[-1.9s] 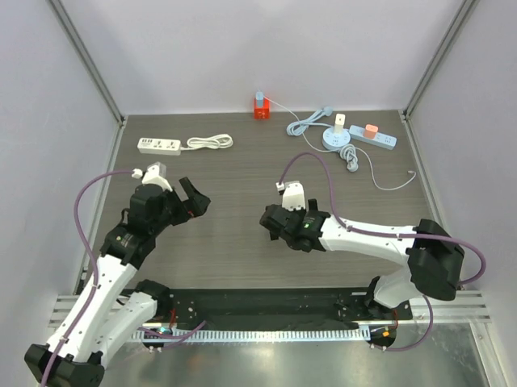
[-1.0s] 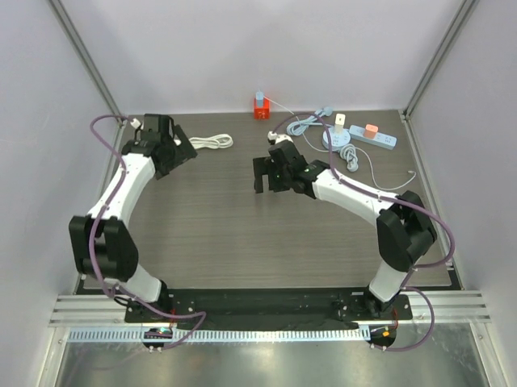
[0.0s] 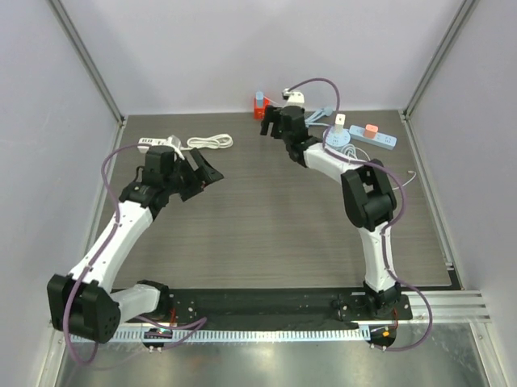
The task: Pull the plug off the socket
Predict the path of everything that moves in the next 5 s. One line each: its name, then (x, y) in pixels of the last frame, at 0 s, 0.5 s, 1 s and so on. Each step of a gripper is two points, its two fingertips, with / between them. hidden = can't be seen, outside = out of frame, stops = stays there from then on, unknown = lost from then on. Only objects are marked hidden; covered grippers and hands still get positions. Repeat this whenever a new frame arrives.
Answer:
robot's left gripper: (203, 188)/(221, 176) (185, 190)/(206, 180) (181, 192)/(203, 183) (181, 193)/(204, 185) (183, 194)/(206, 185) (182, 196)/(205, 187) (183, 197)/(206, 188) stops
robot's right gripper: (261, 124)/(283, 125) (245, 132)/(265, 131) (256, 114)/(276, 115) (253, 113)/(272, 114) (243, 110)/(263, 113) (223, 118)/(240, 125) (230, 103)/(235, 120) (221, 125)/(225, 144) (216, 101)/(226, 112) (243, 95)/(261, 98) (242, 103)/(253, 104)

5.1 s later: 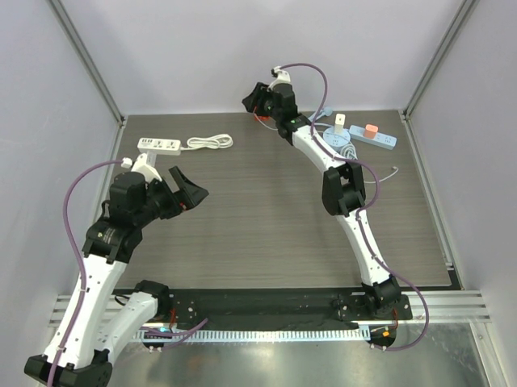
red cube socket: (262, 109) (261, 108) (259, 119) (256, 150) (256, 173) (256, 173) (256, 173) (256, 173) (256, 174) (254, 178) (254, 183)
blue charger plug with white cable: hidden hidden (257, 110) (255, 141) (258, 163) (258, 164) (258, 164) (258, 164) hidden hidden (253, 172)
robot's left gripper: (184, 200)/(206, 191) (183, 202)/(205, 192) (183, 203)/(205, 192) (189, 201)/(210, 190) (199, 199)/(218, 190) (220, 195)/(240, 191) (239, 171)/(256, 173) (248, 165)/(265, 169) (253, 161)/(266, 165) (256, 165)/(263, 166) (252, 170)/(259, 170)
robot's right gripper: (242, 102)/(253, 103) (243, 107)/(250, 108) (248, 116)/(249, 116) (252, 120)/(252, 120) (241, 145)/(260, 146) (275, 143)/(302, 142) (280, 194)/(294, 191) (276, 191)/(287, 189) (276, 195)/(286, 193) (268, 199)/(286, 195) (264, 186)/(280, 191)

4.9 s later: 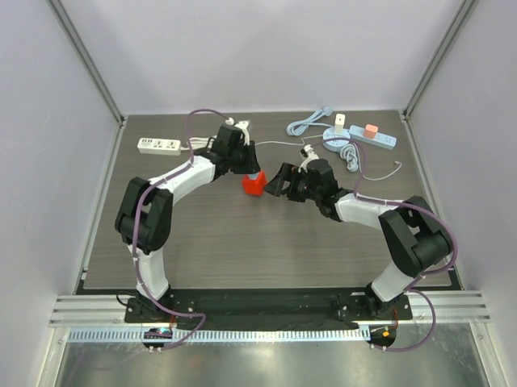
red cube socket: (254, 183) (254, 182) (254, 181) (252, 181) (246, 183) (254, 167) (272, 139) (266, 149) (261, 170) (260, 172) (265, 172)
blue charger plug with white cable: (253, 172) (253, 172) (253, 171) (250, 170) hidden hidden (263, 140) (256, 148) (253, 168) (252, 169) (258, 169)
robot's left gripper: (253, 169)/(260, 169) (251, 167)/(258, 166) (253, 168)/(260, 167) (250, 169)/(257, 168) (244, 170)/(251, 171) (245, 170)/(252, 170) (260, 145)/(267, 145) (256, 149)/(263, 148) (254, 169)/(261, 169) stops
robot's right gripper: (264, 189)/(281, 192) (259, 181)/(272, 190) (254, 180)/(264, 188) (253, 180)/(261, 188) (247, 184)/(256, 192) (249, 182)/(256, 191) (263, 187)/(263, 187) (273, 196)/(279, 198) (260, 182)/(274, 185) (257, 181)/(266, 182) (258, 180)/(268, 186)

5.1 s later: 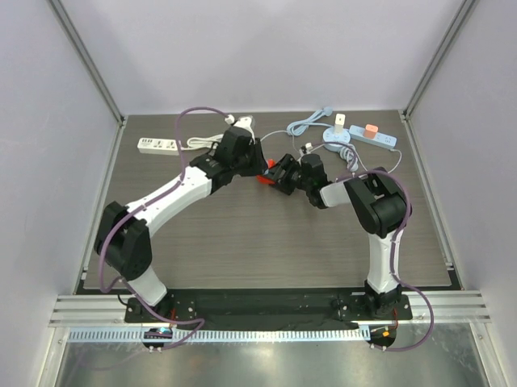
red cube socket: (267, 172) (254, 162) (256, 163) stops
blue charger plug with white cable: (261, 168) (256, 138) (260, 136) (251, 143) (213, 160) (174, 171) hidden (200, 213) (206, 212) (210, 212) (210, 212)
robot's left gripper: (258, 166)/(265, 165) (251, 139)/(259, 138) (256, 139)/(263, 139) (259, 138)/(266, 138) (218, 160)/(226, 160) (162, 168)/(171, 166) (191, 195)/(198, 191) (195, 214)/(201, 209) (186, 220)/(205, 200) (188, 208)/(208, 190) (219, 200)/(236, 187)
robot's right gripper: (261, 176)/(270, 184) (249, 166)/(257, 174) (255, 175)/(268, 184) (270, 200)/(287, 208) (308, 168)/(331, 175) (313, 169)/(338, 177) (309, 175)/(333, 181) (303, 185)/(326, 190) (296, 188)/(320, 193) (320, 152)/(344, 162) (337, 141)/(357, 153)

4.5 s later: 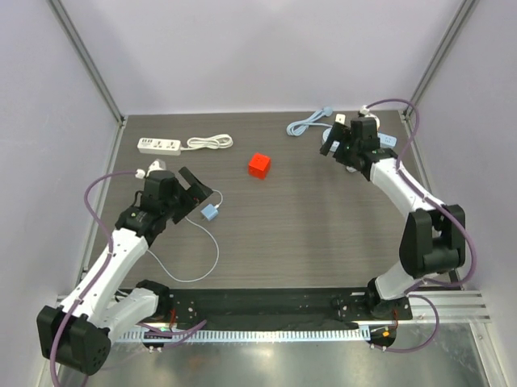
round blue socket: (336, 139) (336, 139) (334, 142) (326, 154) (317, 167) (307, 184) (298, 203) (289, 221) (288, 224) stops
white charger plug: (339, 123) (339, 123) (338, 126) (331, 138) (325, 151) (313, 168) (303, 186) (294, 204) (292, 208) stops
robot's left gripper: (191, 207)/(211, 190) (220, 200)/(237, 187) (221, 198)/(237, 187) (218, 199)/(234, 189) (230, 204)/(245, 195) (249, 202)/(265, 197) (269, 207)/(286, 206) (284, 201)/(303, 202) (283, 206)/(299, 207) (290, 206)/(299, 207) (287, 211)/(295, 213)
robot's right gripper: (323, 149)/(347, 160) (337, 138)/(357, 151) (335, 140)/(353, 150) (333, 155)/(345, 161) (318, 177)/(331, 182) (298, 198)/(312, 200) (291, 228)/(304, 230) (293, 235)/(306, 238) (294, 237)/(307, 240) (294, 236)/(312, 241) (299, 225)/(313, 232)

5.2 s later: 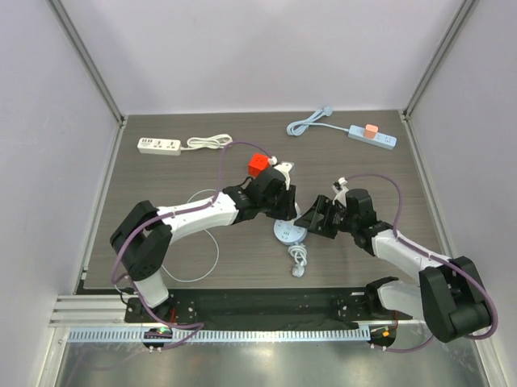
round blue socket: (290, 230) (297, 228) (296, 229) (301, 222) (296, 192) (292, 171) (292, 168) stops
white charger plug: (292, 214) (297, 211) (294, 211) (293, 190) (264, 207) (245, 219) (249, 225) stops
robot's left gripper: (288, 212)/(296, 214) (293, 210)/(301, 212) (287, 214)/(295, 217) (290, 189)/(298, 191) (257, 218)/(265, 220) (238, 222)/(245, 220) (241, 226)/(248, 225) (231, 222)/(251, 218) (233, 221)/(251, 219) (235, 228)/(253, 227) (231, 230)/(250, 230)
robot's right gripper: (295, 223)/(307, 229) (295, 227)/(302, 230) (294, 230)/(298, 233) (301, 228)/(306, 231) (299, 202)/(305, 206) (289, 173)/(294, 177) (286, 165)/(298, 171) (299, 162)/(317, 172) (349, 125)/(368, 141) (365, 106)/(383, 121) (364, 115)/(378, 131)

